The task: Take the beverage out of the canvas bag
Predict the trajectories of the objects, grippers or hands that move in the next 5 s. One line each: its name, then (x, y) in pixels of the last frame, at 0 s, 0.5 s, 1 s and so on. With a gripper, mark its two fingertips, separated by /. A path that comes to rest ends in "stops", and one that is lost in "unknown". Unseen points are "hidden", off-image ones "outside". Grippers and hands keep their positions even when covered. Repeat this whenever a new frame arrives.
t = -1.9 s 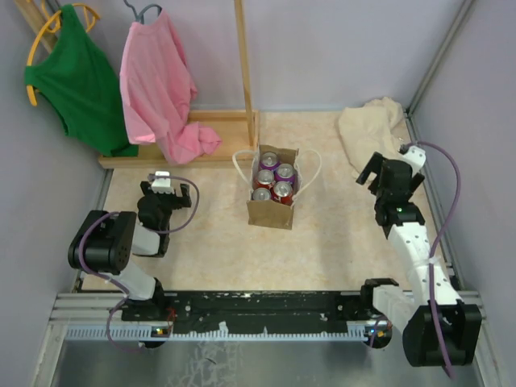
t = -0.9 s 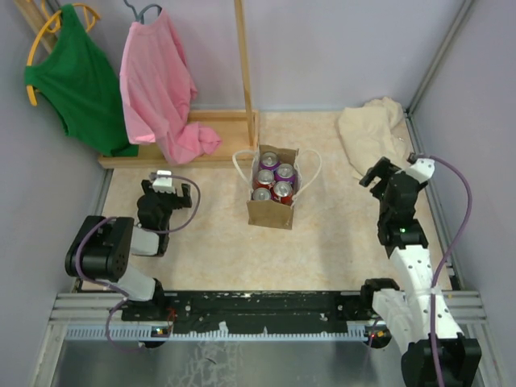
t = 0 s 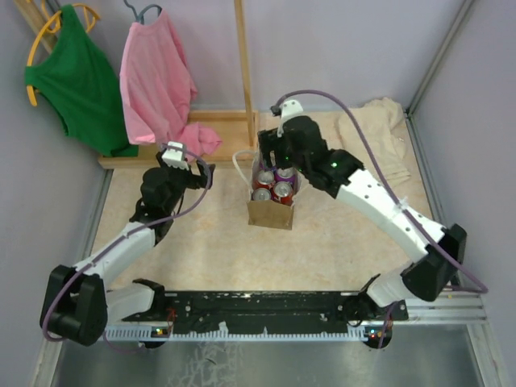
red cola can: (282, 196) (282, 196) (282, 196) (282, 196) hidden (282, 196) hidden (292, 185) hidden hidden (364, 176)
robot's left gripper: (185, 159)/(211, 163) (184, 166)/(210, 169) (185, 168)/(210, 170) (185, 170)/(211, 172) (187, 171)/(212, 173) (191, 172)/(216, 174) stops
robot's right gripper: (263, 153)/(287, 146) (271, 183)/(293, 174) (271, 204)/(297, 191) (273, 206)/(298, 193) (274, 205)/(296, 194) (276, 203)/(293, 195) (276, 203)/(293, 195) (283, 193)/(302, 186) (287, 169)/(307, 162) (318, 136)/(342, 132) (367, 154)/(390, 159)

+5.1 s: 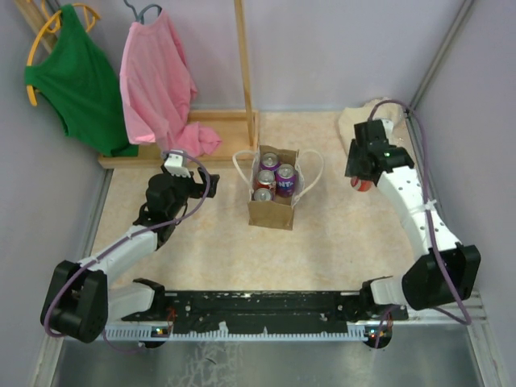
red cola can: (364, 176) (360, 180) (361, 186) (364, 182) (364, 181) (364, 181) hidden (364, 181) stops
robot's right gripper: (357, 172)/(378, 175) (352, 177)/(372, 181) (354, 184)/(373, 188) (357, 180)/(375, 185) (355, 179)/(381, 187) (366, 127)/(390, 136) (290, 153)/(314, 151) (267, 177)/(292, 173) (253, 198)/(278, 191) (252, 201)/(278, 194) (253, 201)/(273, 196)

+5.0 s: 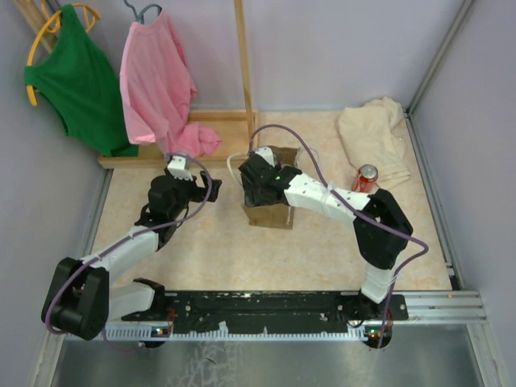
purple soda can: hidden hidden hidden hidden hidden hidden hidden hidden (313, 123) (336, 129) (341, 147)
purple soda can: hidden (285, 181) (285, 181) (285, 181) hidden (276, 188) (277, 187) (283, 182) stops
robot's right gripper: (253, 201)/(273, 196) (253, 200)/(271, 195) (253, 201)/(271, 196) (256, 201)/(274, 195) (259, 195)/(277, 188) (259, 184)/(278, 177) (261, 181)/(281, 174) (268, 154)/(289, 149) (296, 120)/(318, 119) (336, 101)/(358, 105) (333, 142)/(353, 145)

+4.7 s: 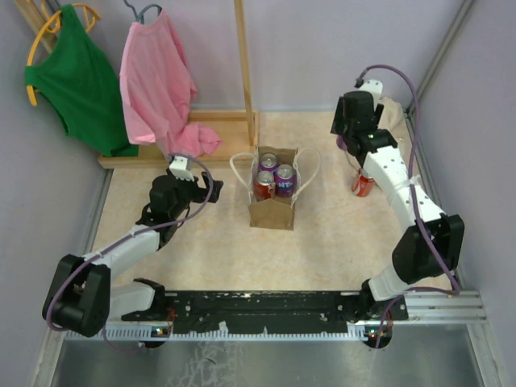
purple soda can: (347, 137) (337, 155) (331, 162) (333, 161) (335, 160) (335, 160) hidden hidden hidden hidden (335, 160)
robot's right gripper: (341, 122)/(362, 126) (329, 147)/(348, 149) (324, 153)/(342, 155) (326, 150)/(345, 153) (329, 149)/(353, 153) (335, 108)/(363, 115) (275, 126)/(299, 119) (266, 169)/(282, 157) (272, 177)/(289, 163) (276, 175)/(291, 160) (277, 182)/(289, 165)

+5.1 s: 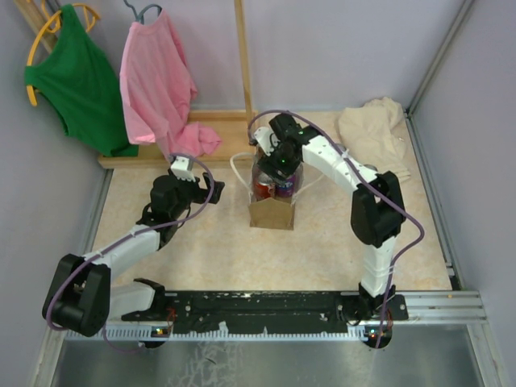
purple soda can: (285, 181) (285, 181) (284, 181) (283, 180) (282, 179) (278, 168) hidden hidden hidden (341, 175) (337, 178)
robot's right gripper: (277, 183)/(289, 167) (278, 185)/(289, 170) (278, 185)/(288, 170) (277, 184)/(287, 170) (277, 182)/(288, 169) (274, 169)/(287, 155) (268, 141)/(285, 128) (305, 105)/(328, 96) (358, 128)/(382, 127) (338, 169)/(359, 168) (329, 174)/(349, 173)

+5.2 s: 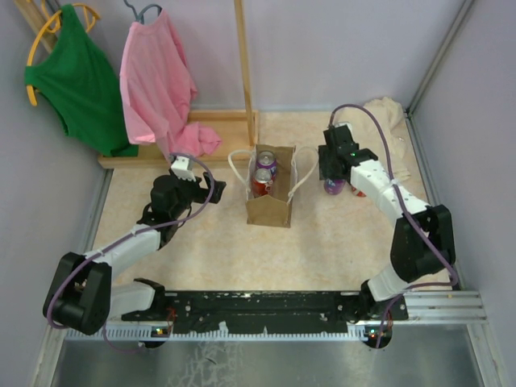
robot's right gripper: (328, 174)/(348, 173) (330, 178)/(350, 177) (330, 177)/(350, 177) (330, 157)/(356, 158) (307, 113)/(337, 112) (261, 151)/(287, 144) (253, 171)/(279, 164) (252, 181)/(278, 173) (252, 186)/(278, 178) (255, 185)/(273, 179) (255, 185)/(273, 179)

